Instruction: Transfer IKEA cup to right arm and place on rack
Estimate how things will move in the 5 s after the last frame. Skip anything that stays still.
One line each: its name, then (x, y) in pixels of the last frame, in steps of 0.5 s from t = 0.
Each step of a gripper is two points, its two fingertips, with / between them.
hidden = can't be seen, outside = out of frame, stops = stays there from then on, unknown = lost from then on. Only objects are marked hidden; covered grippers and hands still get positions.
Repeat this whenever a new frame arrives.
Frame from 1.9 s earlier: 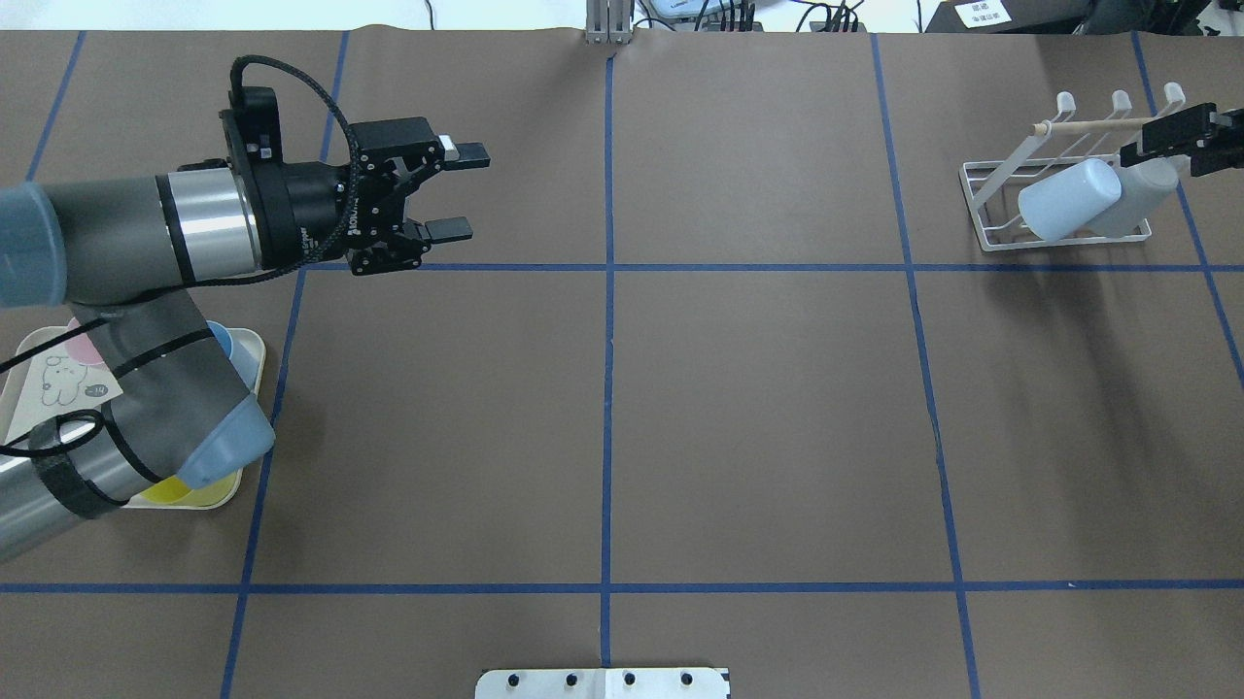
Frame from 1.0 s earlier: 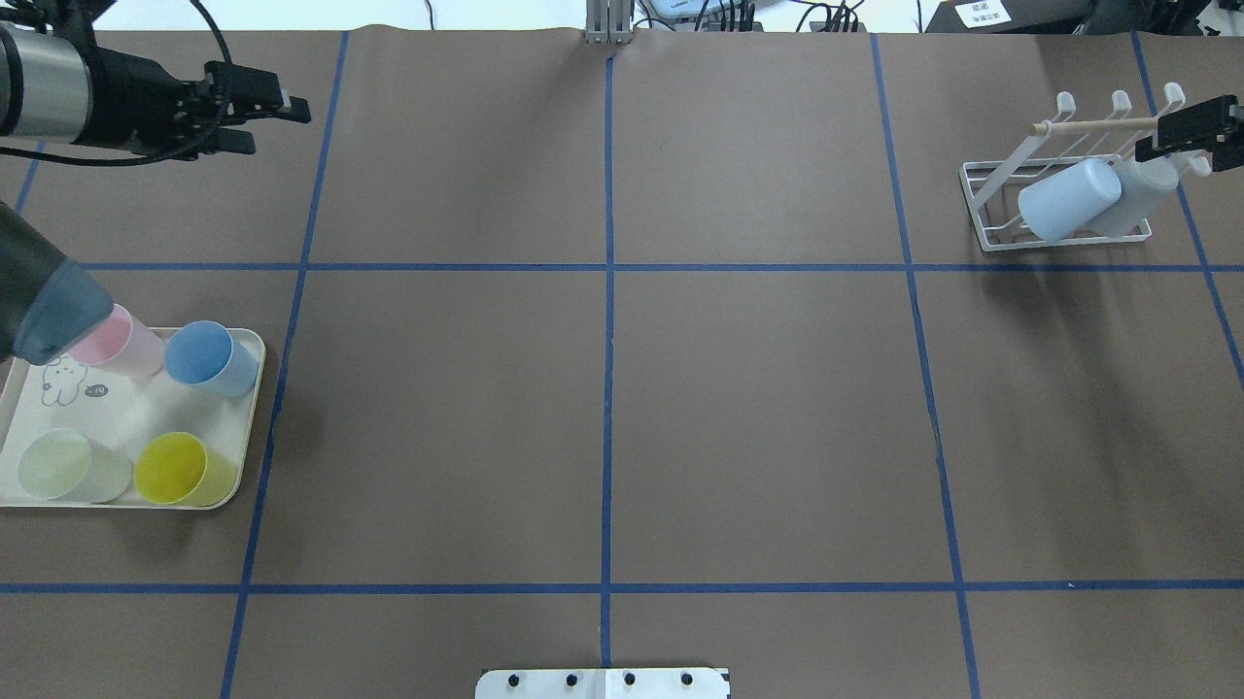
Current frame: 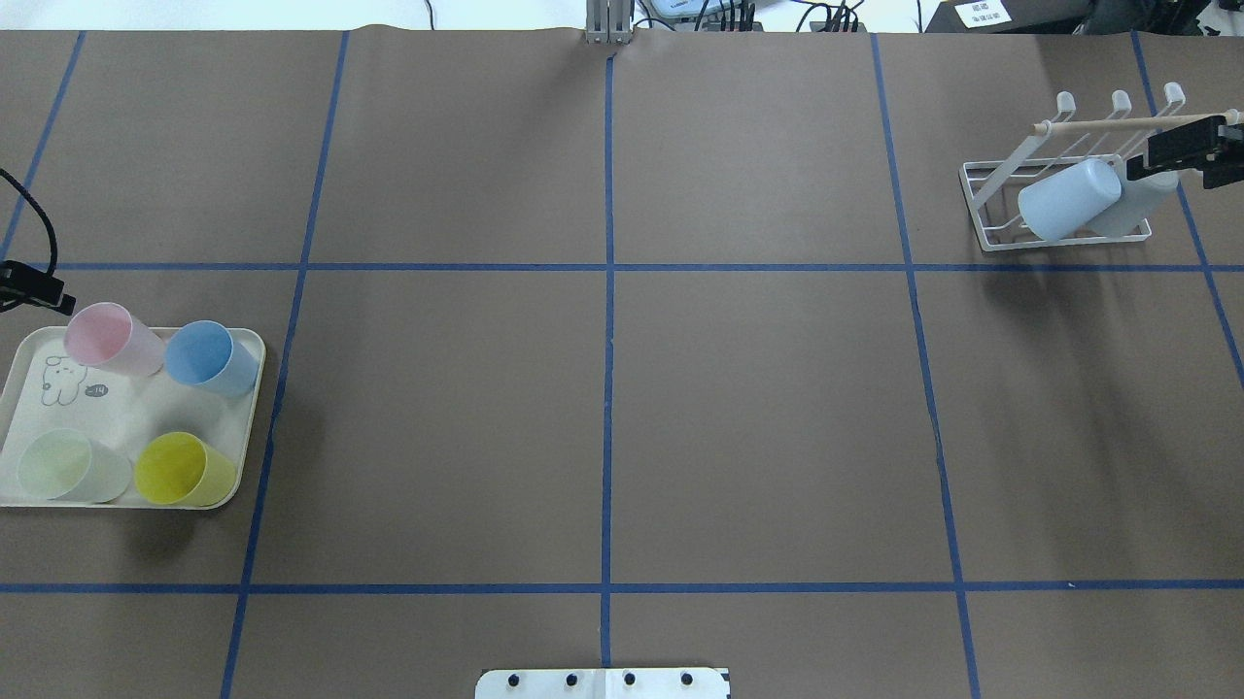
pink cup: (115, 342) (115, 342) (115, 342) (102, 336) (55, 268) (117, 228) (180, 188) (396, 212) (588, 239) (605, 253) (615, 290)
robot's left gripper: (8, 306)/(71, 312) (30, 323)/(86, 328) (58, 339)/(98, 343) (72, 337)/(74, 337) outside (17, 228)/(19, 228) (176, 204)/(178, 203) (427, 248)/(428, 246) (560, 269)/(561, 267) (581, 296)/(581, 293) (590, 338)/(589, 335)
robot's right gripper: (1132, 171)/(1203, 178) (1131, 172)/(1202, 179) (1132, 172)/(1203, 179) (1130, 170)/(1201, 177) (1129, 167)/(1199, 173) (1085, 171)/(1152, 186) (992, 194)/(1049, 220) (881, 188)/(927, 235) (801, 201)/(821, 270) (790, 221)/(786, 294) (721, 226)/(713, 307)

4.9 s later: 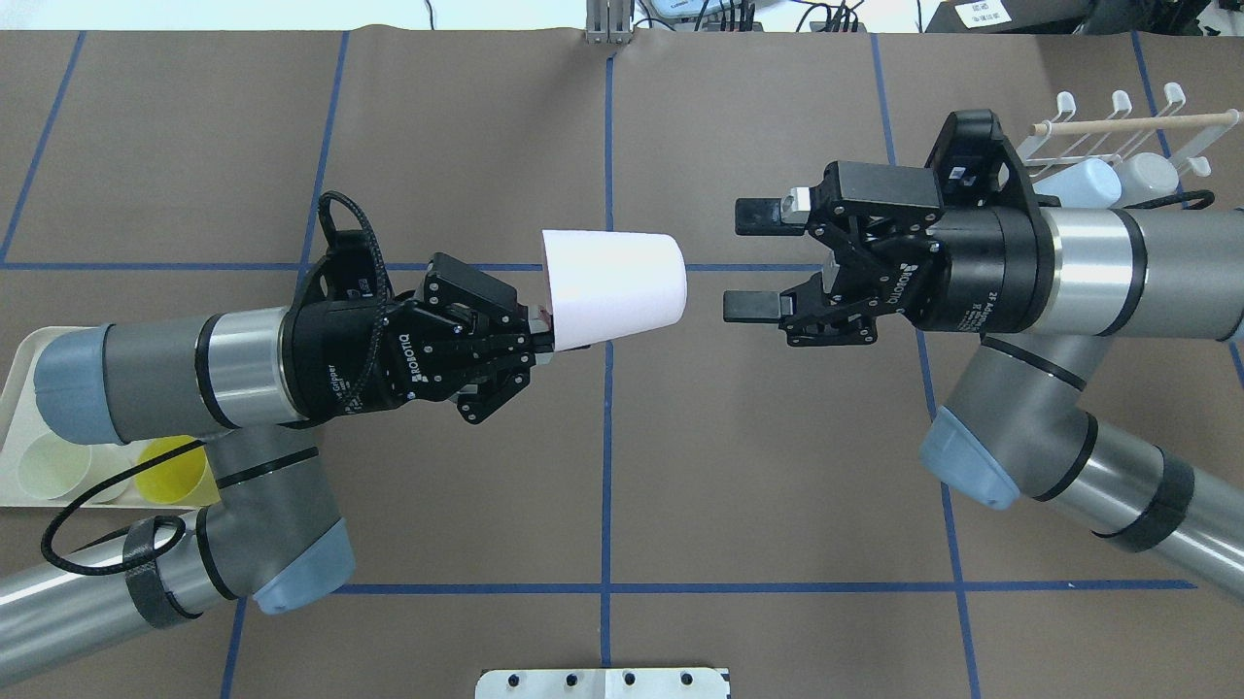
pink cup: (612, 285) (632, 316) (655, 328) (664, 326) (664, 308) (704, 279) (735, 256) (915, 158) (1071, 104) (1179, 92) (1209, 114)
robot's left gripper: (589, 332)/(589, 329) (597, 363)/(597, 361) (635, 373)/(635, 370) (641, 369)/(641, 366) (629, 359)/(620, 325) (539, 352)/(502, 255) (477, 281)/(435, 186) (478, 281)/(440, 188) (484, 282)/(448, 190) (488, 283)/(455, 194) (489, 284)/(458, 196)
robot's right gripper: (730, 223)/(721, 303) (694, 244)/(688, 324) (684, 254)/(679, 331) (671, 267)/(669, 323) (672, 262)/(669, 319) (684, 250)/(679, 307) (792, 190)/(788, 241) (928, 109)/(939, 149) (1067, 70)/(1097, 92) (1178, 63)/(1222, 73) outside

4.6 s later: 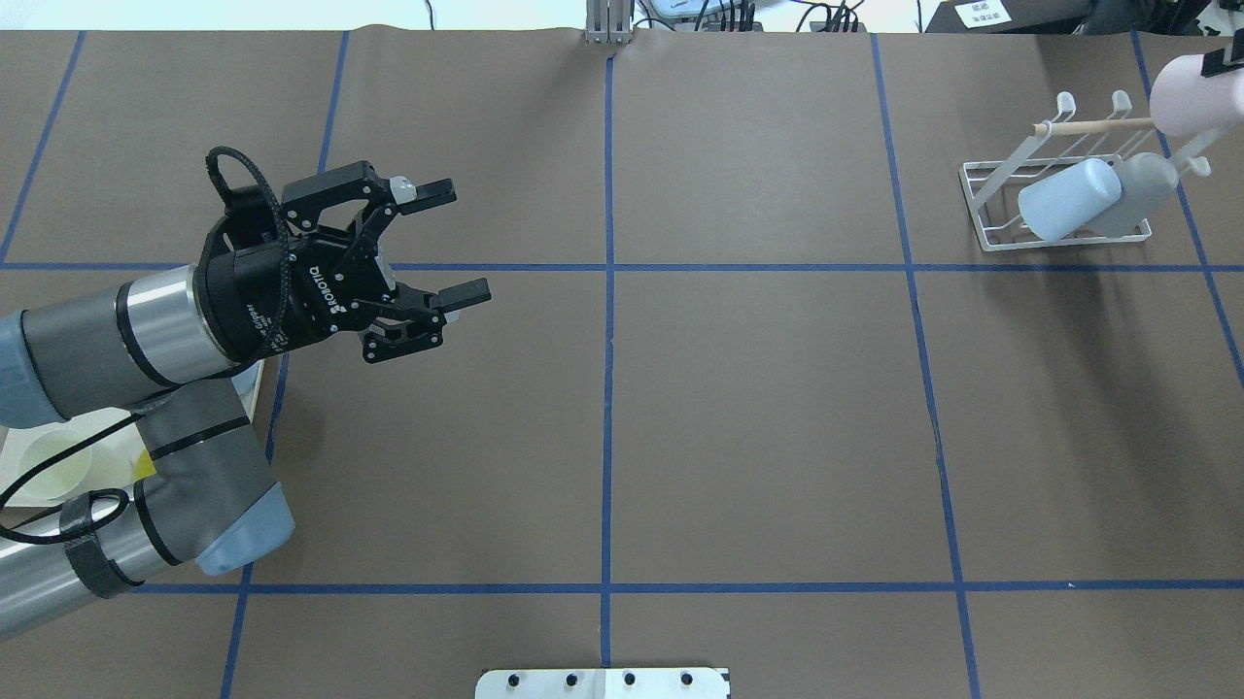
pink cup: (1201, 93) (1211, 122) (1221, 150) (1224, 164) (1221, 167) (1216, 159) (1207, 166) (1190, 183) stops
robot's left gripper: (488, 283)/(456, 194) (490, 284)/(459, 196) (491, 287)/(462, 201) (493, 291)/(464, 205) (495, 296)/(468, 210) (498, 296)/(470, 210) (498, 295)/(471, 210) (498, 295)/(471, 210) (496, 287)/(471, 207) (459, 213)/(455, 145) (345, 178)/(378, 134)
robot's right gripper: (1203, 65)/outside outside outside (1238, 132)/outside (1232, 139)/outside (1222, 131)/outside (1210, 139)/outside (1195, 140)/outside (1189, 128)/outside (1194, 121)/outside (1195, 131)/outside

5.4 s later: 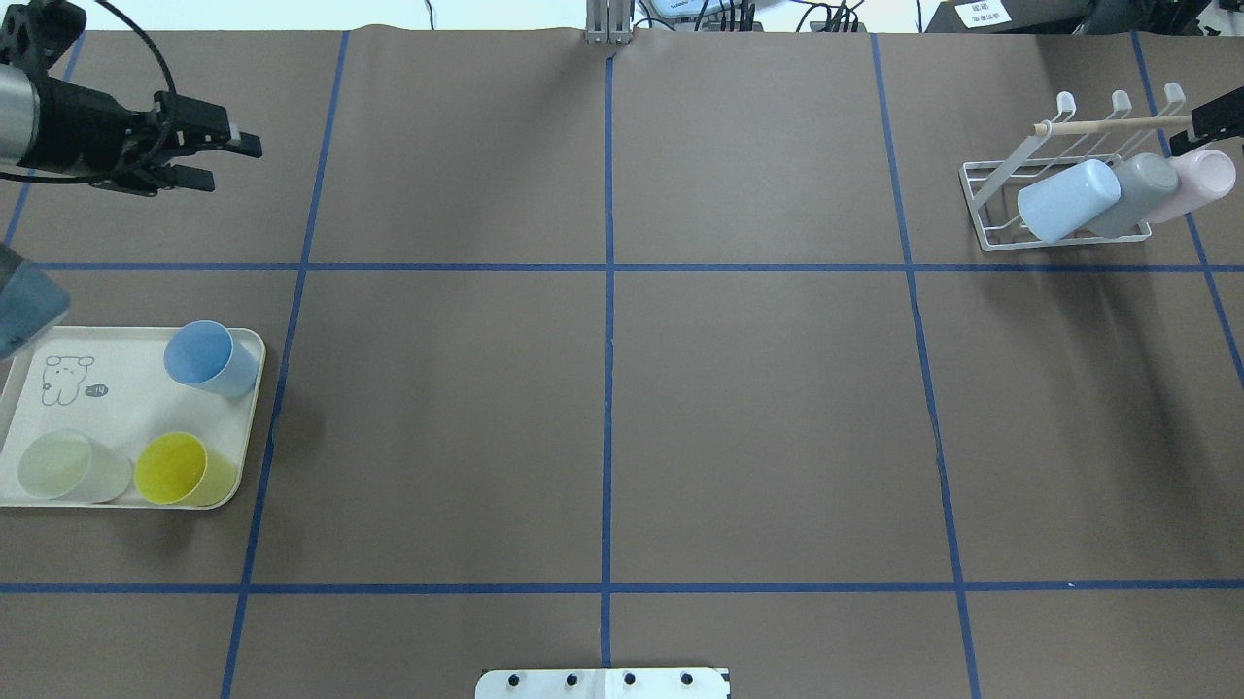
pale greenish-white cup: (74, 468) (74, 468) (74, 468) (74, 468) (74, 468) (60, 453) (36, 399) (62, 293) (120, 207) (318, 217) (516, 226)
robot's left gripper: (219, 183)/(262, 153) (101, 279)/(150, 267) (19, 372)/(71, 366) outside/(44, 435) (9, 470)/(58, 467) (42, 470)/(48, 469) outside outside (75, 213)/(76, 212) (331, 177)/(332, 175) (526, 266)/(526, 264)
robot's right gripper: (1177, 147)/outside (1143, 169)/(1208, 171) (1117, 181)/(1182, 181) (1110, 186)/(1174, 185) (1109, 186)/(1174, 185) (1108, 184)/(1172, 183) (1092, 184)/(1155, 181) (1020, 200)/(1076, 198) (931, 219)/(979, 234) (863, 231)/(900, 260) (774, 216)/(793, 268)

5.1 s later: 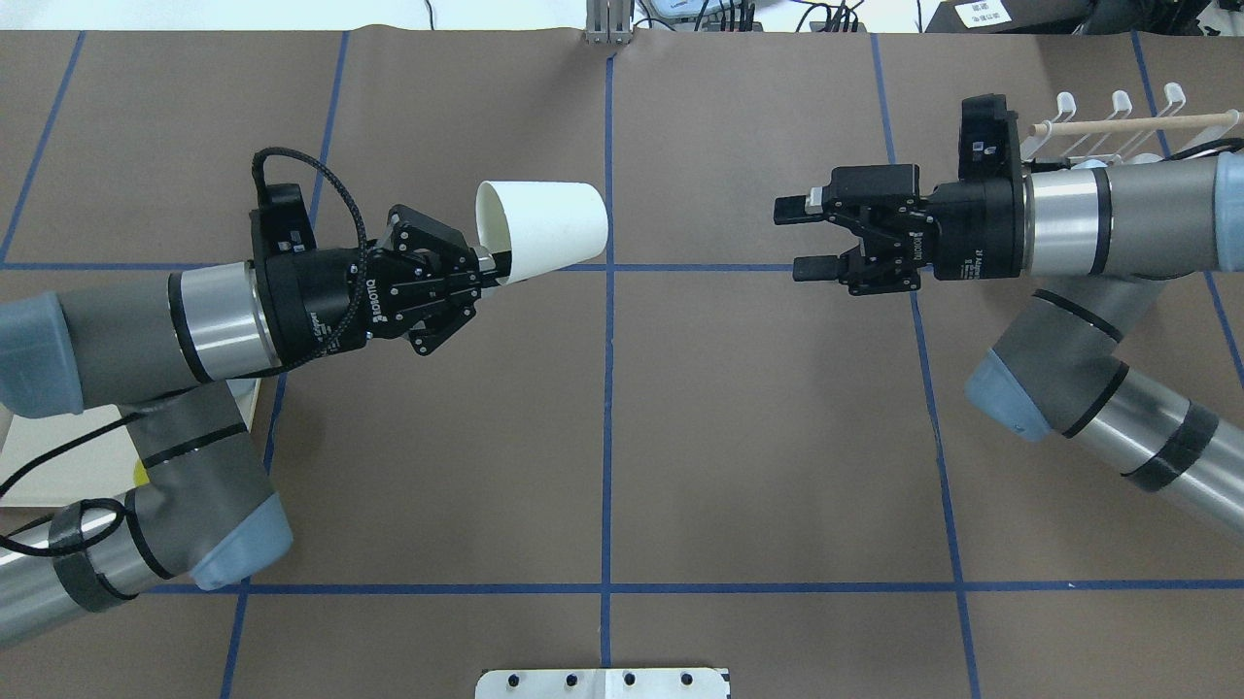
pale greenish-white cup: (542, 227) (590, 244) (646, 265) (661, 294) (661, 299) (700, 268) (833, 151) (961, 71) (1062, 30) (1075, 23) (1080, 38)
robot's left gripper: (535, 272)/(535, 270) (599, 287)/(598, 285) (631, 310)/(630, 307) (641, 338)/(640, 335) (642, 357)/(637, 322) (627, 345)/(614, 280) (596, 324)/(586, 268) (590, 329)/(583, 278) (589, 334)/(584, 284) stops
robot's right gripper: (767, 215)/(783, 271) (716, 250)/(709, 323) (690, 261)/(681, 337) (684, 258)/(676, 334) (674, 266)/(668, 325) (709, 237)/(701, 297) (825, 135)/(830, 179) (950, 53)/(981, 77) (1059, 14)/(1110, 15) outside (1073, 26)/(1129, 24)

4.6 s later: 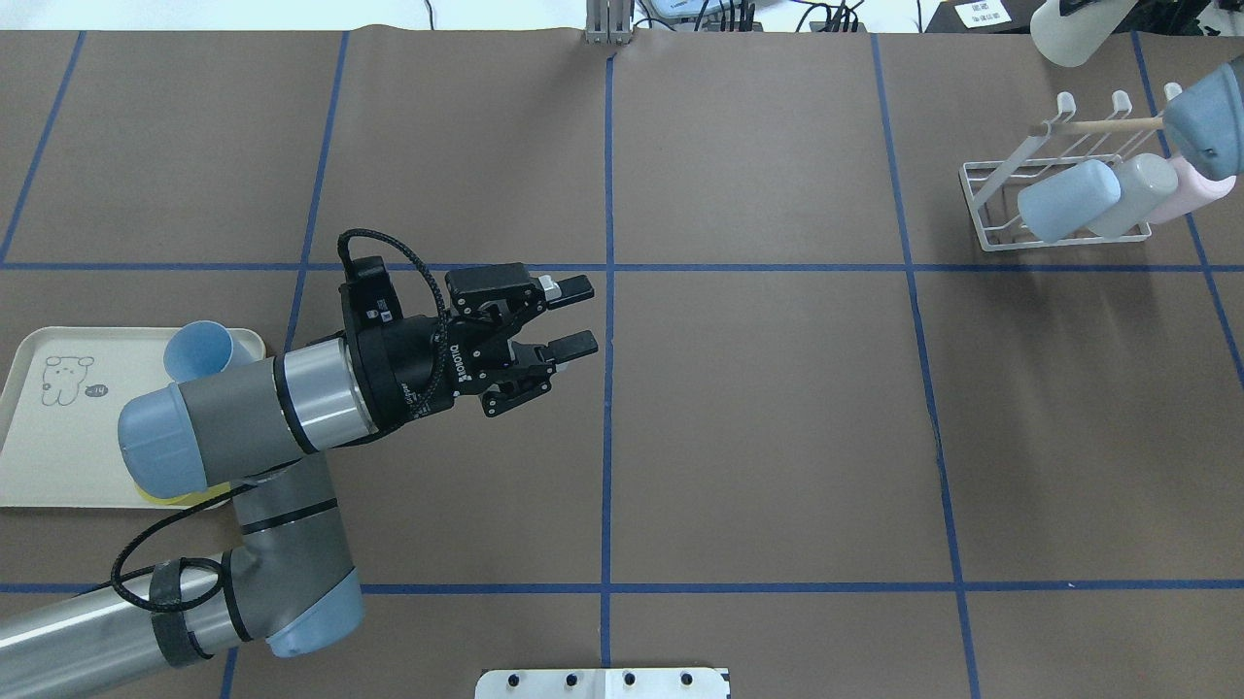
pale greenish-white cup: (1079, 21) (1080, 44) (1081, 67) (1068, 92) (1054, 116) stops
robot's left gripper: (593, 337)/(589, 287) (596, 337)/(591, 287) (595, 336)/(591, 286) (595, 335)/(591, 286) (571, 310)/(570, 250) (380, 244)/(396, 182) (222, 297)/(261, 268) (122, 390)/(174, 375) (128, 440)/(192, 428) (121, 455)/(181, 444) (119, 475)/(175, 465)
robot's right gripper: (1065, 5)/(1121, 2) (1074, 32)/(1129, 30) (1065, 56)/(1119, 54) (1050, 77)/(1109, 75) (1043, 80)/(1117, 76) (1030, 81)/(1105, 83) (1009, 105)/(1082, 111) (999, 115)/(1071, 121) stops

